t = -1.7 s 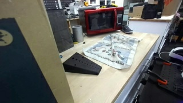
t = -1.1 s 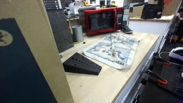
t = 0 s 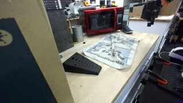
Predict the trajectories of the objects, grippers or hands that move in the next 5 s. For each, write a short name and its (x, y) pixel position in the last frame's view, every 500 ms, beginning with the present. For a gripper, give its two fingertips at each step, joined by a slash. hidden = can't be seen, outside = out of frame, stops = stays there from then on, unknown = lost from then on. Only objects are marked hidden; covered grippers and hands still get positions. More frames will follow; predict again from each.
gripper: (151, 24)/(149, 26) (145, 32)/(141, 35) (141, 35)/(135, 38) (140, 36)/(134, 39) (140, 38)/(135, 40) (140, 38)/(136, 39) (144, 38)/(140, 40) (143, 41)/(137, 42) (138, 43)/(136, 43) (135, 41)/(135, 41) (130, 34)/(130, 34)

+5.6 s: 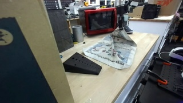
patterned cloth towel: (113, 49) (113, 49) (113, 51) (113, 52) (113, 53) stops
gripper: (121, 31)/(121, 31) (124, 33)/(124, 33) (127, 36)/(127, 36) (130, 40)/(130, 40) (130, 43)/(134, 44) (115, 30)/(121, 31) (108, 34)/(109, 35) (106, 37)/(103, 39) (113, 34)/(110, 37) (114, 40)/(112, 42) (115, 42)/(113, 43)

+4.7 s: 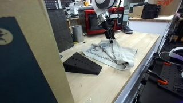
gripper: (114, 41)/(112, 43) (115, 41)/(114, 42) (116, 40)/(115, 41) (116, 40)/(115, 41) (116, 38)/(114, 41) (116, 37)/(114, 40) (115, 36)/(113, 40) (114, 39)/(113, 41) (115, 41)/(115, 41) (115, 41)/(115, 41) (113, 40)/(112, 40)

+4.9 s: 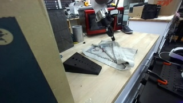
gripper: (114, 40)/(114, 41) (109, 37)/(109, 37) (102, 34)/(102, 34) (95, 29)/(95, 29) (94, 28)/(93, 27) (90, 27)/(90, 27) (79, 28)/(77, 27) (83, 25)/(75, 22) (96, 32)/(89, 31) (97, 40)/(93, 41) (98, 42)/(96, 44)

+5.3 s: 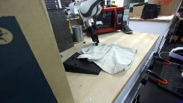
patterned cloth towel: (110, 57) (110, 56) (110, 56) (106, 52) (103, 49) (102, 47) (103, 47) (105, 47) (109, 48) (112, 48) (112, 48)
gripper: (99, 44)/(97, 46) (101, 46)/(100, 47) (102, 44)/(102, 44) (100, 41)/(100, 41) (97, 39)/(96, 39) (98, 36)/(98, 36) (101, 35)/(101, 35) (109, 33)/(109, 33) (121, 34)/(121, 34) (130, 41)/(132, 41) (127, 38)/(135, 38)

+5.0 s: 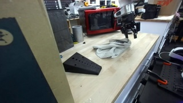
patterned cloth towel: (112, 48) (112, 48) (112, 48) (112, 48) (112, 48) (113, 48) (112, 48) (112, 48) (113, 48) (115, 48) (116, 49)
gripper: (127, 38)/(135, 38) (115, 37)/(121, 37) (104, 41)/(104, 43) (99, 44)/(96, 46) (98, 45)/(95, 47) (99, 46)/(97, 47) (100, 44)/(100, 44) (101, 40)/(101, 40) (112, 39)/(112, 39) (126, 39)/(126, 39) (129, 41)/(134, 40)

